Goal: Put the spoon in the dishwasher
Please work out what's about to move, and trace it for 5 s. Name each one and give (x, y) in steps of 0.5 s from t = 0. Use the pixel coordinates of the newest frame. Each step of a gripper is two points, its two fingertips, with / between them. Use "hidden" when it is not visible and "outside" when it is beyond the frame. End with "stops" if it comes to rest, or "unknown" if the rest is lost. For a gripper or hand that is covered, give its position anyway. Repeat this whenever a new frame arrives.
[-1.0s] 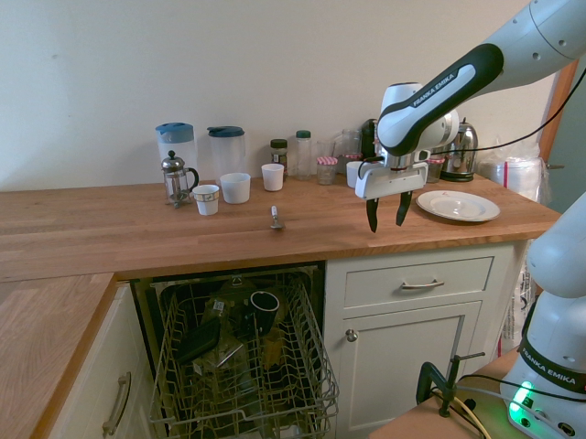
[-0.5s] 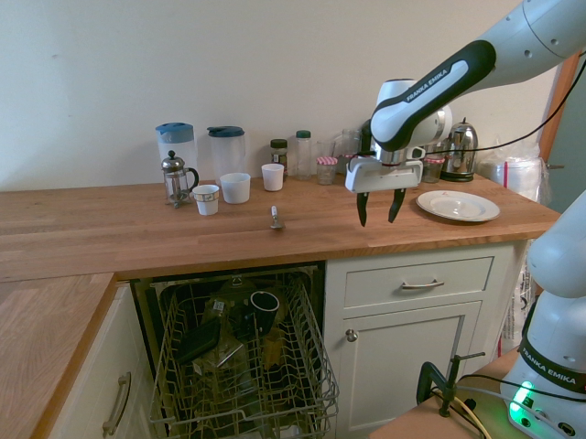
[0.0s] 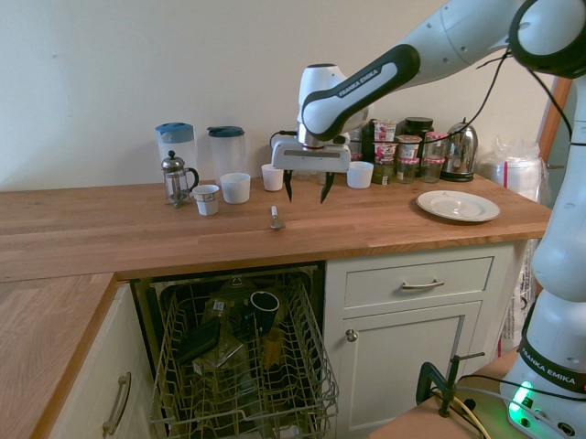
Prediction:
metal spoon with white handle: (276, 219) (276, 219) (276, 219) (276, 219) (276, 219) (276, 219) (277, 219) (278, 205) (287, 226) (302, 285) (311, 326)
robot gripper with black fingers: (290, 202)/(321, 203) (276, 209)/(306, 210) (262, 217)/(290, 218) (262, 219)/(288, 220) (264, 221)/(288, 221) (267, 222)/(285, 222) (273, 222)/(281, 222) (277, 211)/(281, 211) (285, 234)/(291, 234) (300, 294)/(307, 293) (309, 334)/(316, 333)

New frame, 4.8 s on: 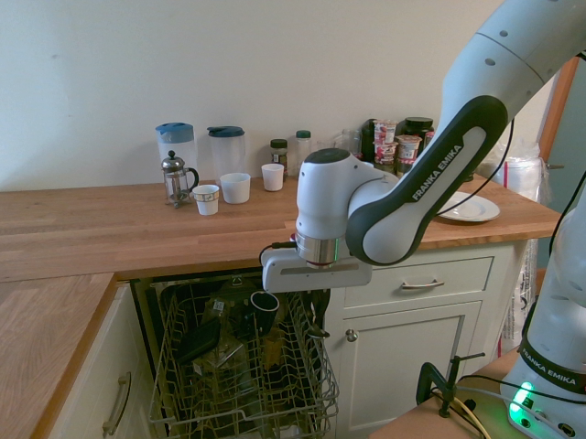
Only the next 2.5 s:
metal spoon with white handle: (314, 320) (306, 335) (288, 347) (283, 364) (277, 381) (273, 392)
robot gripper with black fingers: (311, 329)/(320, 328) (304, 342)/(311, 341) (285, 351)/(293, 350) (280, 348)/(294, 346) (274, 345)/(294, 342) (271, 343)/(295, 339)

